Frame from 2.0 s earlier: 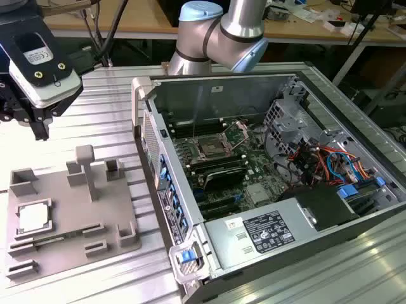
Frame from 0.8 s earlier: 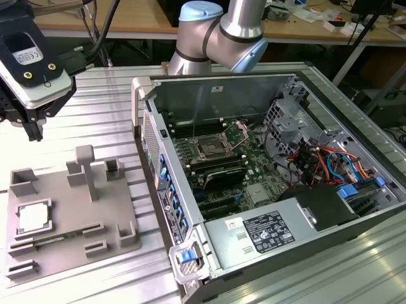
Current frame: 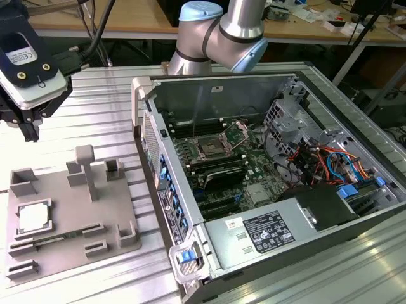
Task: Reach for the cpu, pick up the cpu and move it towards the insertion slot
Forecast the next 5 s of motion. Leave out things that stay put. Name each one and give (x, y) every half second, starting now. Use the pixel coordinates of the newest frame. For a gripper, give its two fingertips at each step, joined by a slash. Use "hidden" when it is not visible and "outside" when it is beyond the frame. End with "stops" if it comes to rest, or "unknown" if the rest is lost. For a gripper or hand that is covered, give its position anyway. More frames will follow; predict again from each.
gripper: (37, 141)/(36, 141) (34, 141)/(34, 141) (33, 141)/(33, 142) (32, 142)/(31, 142) (30, 142)/(30, 142) (29, 142)/(29, 142) (28, 142)/(28, 142) (27, 142)/(27, 142) (26, 143)/(26, 143) stops

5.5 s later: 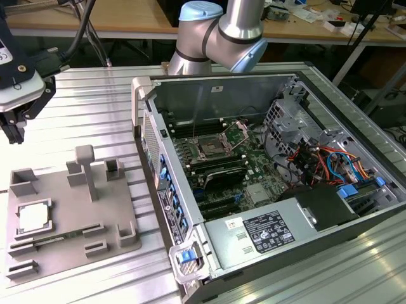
gripper: (21, 143)/(21, 143) (19, 144)/(18, 144) (16, 144)/(15, 144) (15, 144)/(14, 145) (13, 145)/(12, 145) (11, 145)/(10, 145) (9, 145)/(9, 145) (7, 146)/(7, 146) (5, 146)/(5, 146) (3, 146)/(3, 146) (2, 147)/(1, 147)

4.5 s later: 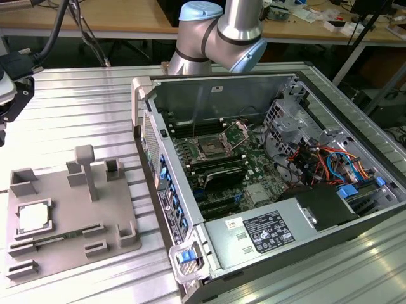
gripper: (3, 146)/(3, 146) (2, 147)/(1, 147) (0, 147)/outside outside outside outside outside outside stops

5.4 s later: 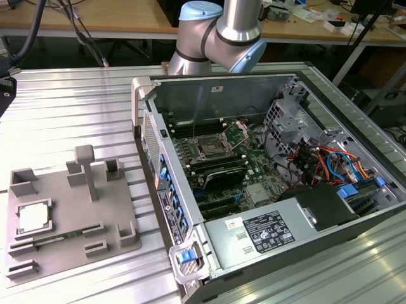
gripper: outside outside (5, 146)/outside (14, 143)/outside (18, 148)/outside (19, 151)/outside (19, 152)/outside (19, 152)/outside (20, 153)/outside (21, 155)/outside (22, 157)/outside

